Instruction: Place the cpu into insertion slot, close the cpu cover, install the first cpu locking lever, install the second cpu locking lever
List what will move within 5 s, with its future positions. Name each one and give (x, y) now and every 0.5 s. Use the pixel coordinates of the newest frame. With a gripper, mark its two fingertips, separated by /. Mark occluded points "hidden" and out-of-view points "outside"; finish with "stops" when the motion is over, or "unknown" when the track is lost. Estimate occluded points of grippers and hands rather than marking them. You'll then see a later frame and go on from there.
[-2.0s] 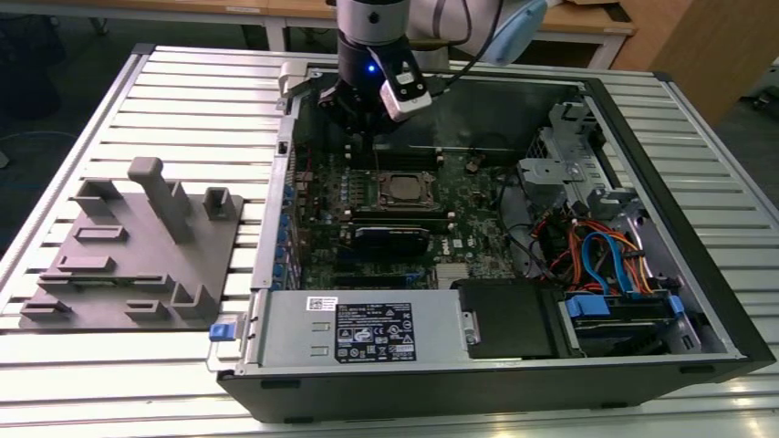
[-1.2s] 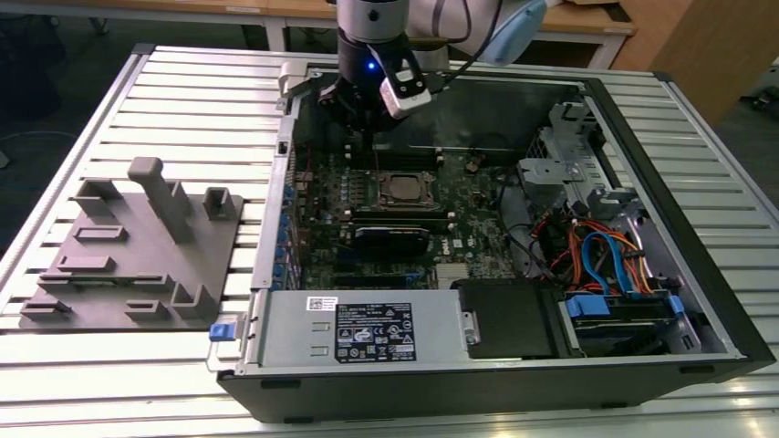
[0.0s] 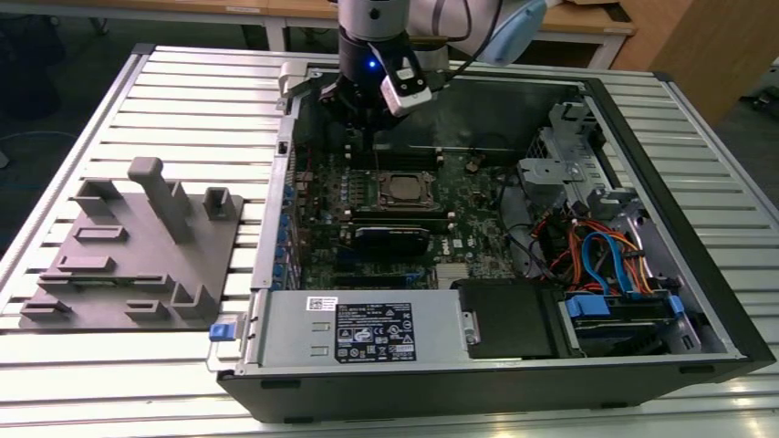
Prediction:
metal cpu locking lever: (376, 159) (377, 159) (378, 158) (380, 158) (381, 158) (381, 158) (384, 159) (398, 160) stops

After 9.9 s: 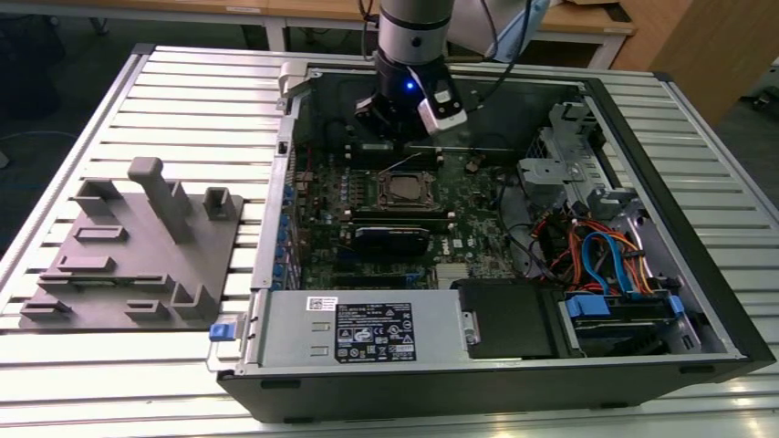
gripper: (395, 164)/(395, 164) (395, 165)/(395, 165) (396, 166)/(396, 166) (398, 167)/(398, 167) (399, 165)/(398, 165) (402, 165)/(402, 165) (403, 165)/(403, 165) (406, 166)/(406, 166) stops

